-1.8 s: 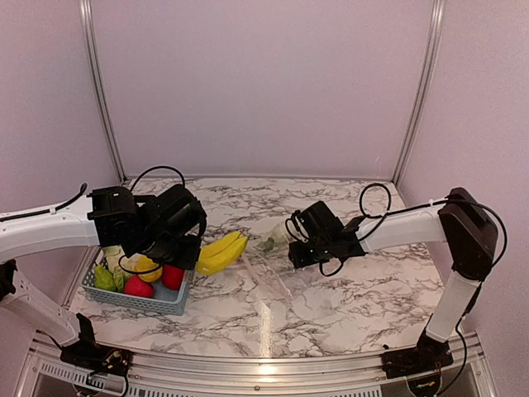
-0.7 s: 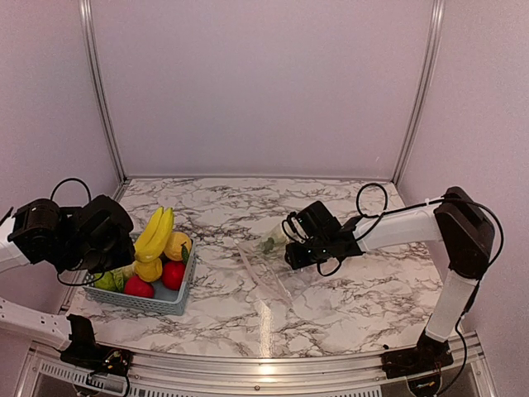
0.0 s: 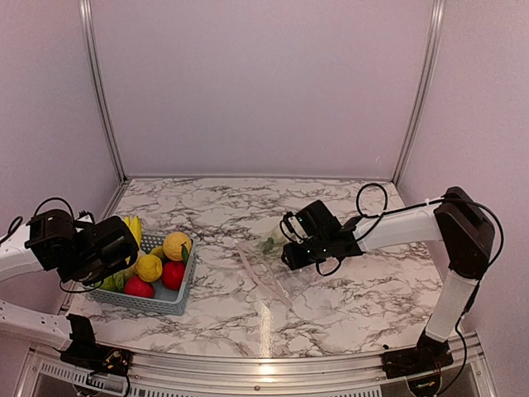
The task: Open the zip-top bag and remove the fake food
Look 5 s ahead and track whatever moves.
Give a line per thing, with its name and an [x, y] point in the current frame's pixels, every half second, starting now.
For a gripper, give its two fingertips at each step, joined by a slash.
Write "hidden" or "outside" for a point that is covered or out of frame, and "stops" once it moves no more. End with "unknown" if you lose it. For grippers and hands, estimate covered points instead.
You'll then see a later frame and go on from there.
yellow banana bunch: [127, 243] [123, 257] [120, 262] stops
robot's left gripper: [108, 262]/[114, 258] [103, 273]/[116, 267] [95, 269]/[119, 258] [124, 242]/[159, 233] [189, 242]/[223, 237] [206, 244]/[237, 238] [208, 250]/[238, 243] [212, 252]/[240, 244] [219, 254]/[243, 245] [240, 258]/[251, 253] [253, 258]/[260, 254]
robot's right gripper: [283, 259]/[297, 254] [283, 260]/[297, 256] [284, 259]/[298, 254] [284, 251]/[299, 246] [291, 240]/[306, 236] [270, 249]/[288, 241] [264, 265]/[281, 256] [259, 268]/[279, 258] [268, 264]/[273, 262] [266, 254]/[267, 254] [265, 252]/[265, 252]

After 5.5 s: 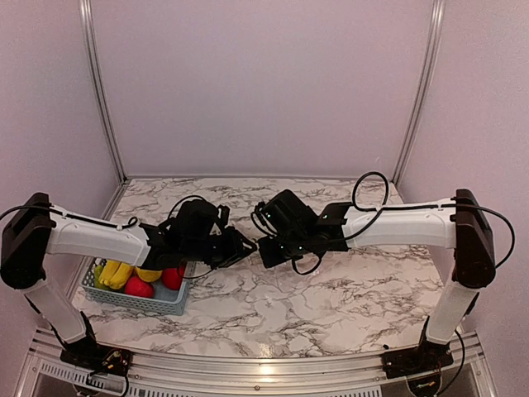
white radish with green leaves: hidden [280, 235] [281, 235] [285, 235] [287, 235] [288, 234] [290, 237] [301, 255] [307, 261] [309, 261] [312, 262]
clear zip-top bag: [294, 255] [294, 255] [295, 255] [298, 256] [302, 256] [305, 256] [305, 257] [306, 259] [307, 261] [309, 263] [311, 264]
robot's left gripper: [250, 251]/[255, 248] [256, 258]/[259, 256] [259, 263]/[264, 261] [259, 265]/[264, 263] [264, 260]/[270, 258] [264, 263]/[271, 261] [265, 263]/[271, 262] [264, 264]/[272, 262] [272, 273]/[283, 272] [286, 275]/[300, 275] [291, 277]/[305, 277]
robot's right gripper: [264, 253]/[264, 253] [264, 254]/[264, 254] [267, 257]/[273, 255] [268, 238]/[291, 234] [297, 219]/[310, 219] [296, 208]/[306, 207] [299, 215]/[308, 215] [303, 234]/[315, 233] [303, 233]/[317, 232] [304, 236]/[318, 235] [305, 239]/[319, 238]

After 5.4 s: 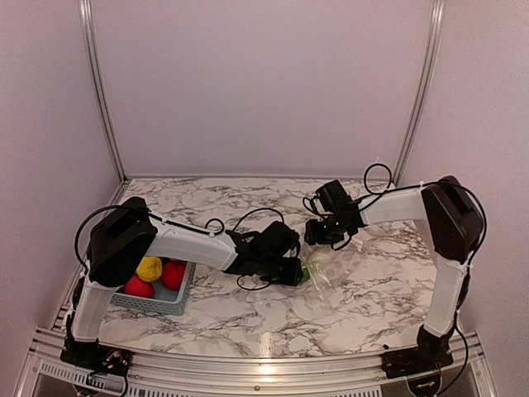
white radish with green leaves: [314, 262] [312, 262] [310, 261] [302, 261] [292, 266] [282, 274] [269, 275] [252, 275] [212, 267] [185, 258] [168, 268]
robot's left gripper: [293, 278]/[302, 278] [296, 278]/[296, 278] [293, 273]/[293, 273] [287, 267]/[287, 267] [277, 272]/[277, 272] [266, 286]/[266, 286] [254, 287]/[254, 287] [236, 268]/[236, 268] [205, 250]/[205, 250] [173, 239]/[173, 239] [161, 249]/[161, 249]
robot's right gripper: [305, 239]/[319, 238] [303, 232]/[322, 231] [315, 234]/[329, 234] [316, 237]/[328, 237] [316, 238]/[327, 239] [315, 241]/[326, 241] stops

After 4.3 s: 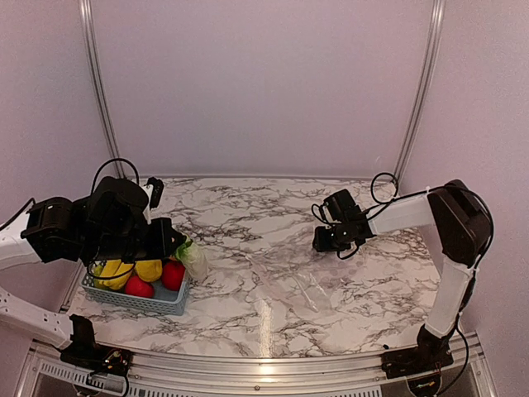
white radish with green leaves: [191, 258] [173, 259] [167, 276] [169, 282] [171, 283] stops
robot's left gripper: [182, 240]/[182, 240] [164, 240]/[164, 240] [160, 255]/[160, 255] [165, 268]/[165, 268] [163, 268]/[174, 266] [170, 240]/[195, 236] [201, 215]/[238, 209] [226, 199]/[262, 193] [225, 193]/[260, 186] [219, 190]/[254, 182] [219, 191]/[254, 183]
robot's right gripper: [314, 245]/[325, 245] [313, 244]/[324, 244] [313, 244]/[324, 244] [314, 244]/[325, 244] [314, 237]/[327, 237] [313, 229]/[332, 229] [316, 209]/[343, 210] [332, 184]/[361, 188] [344, 182]/[372, 188] stops

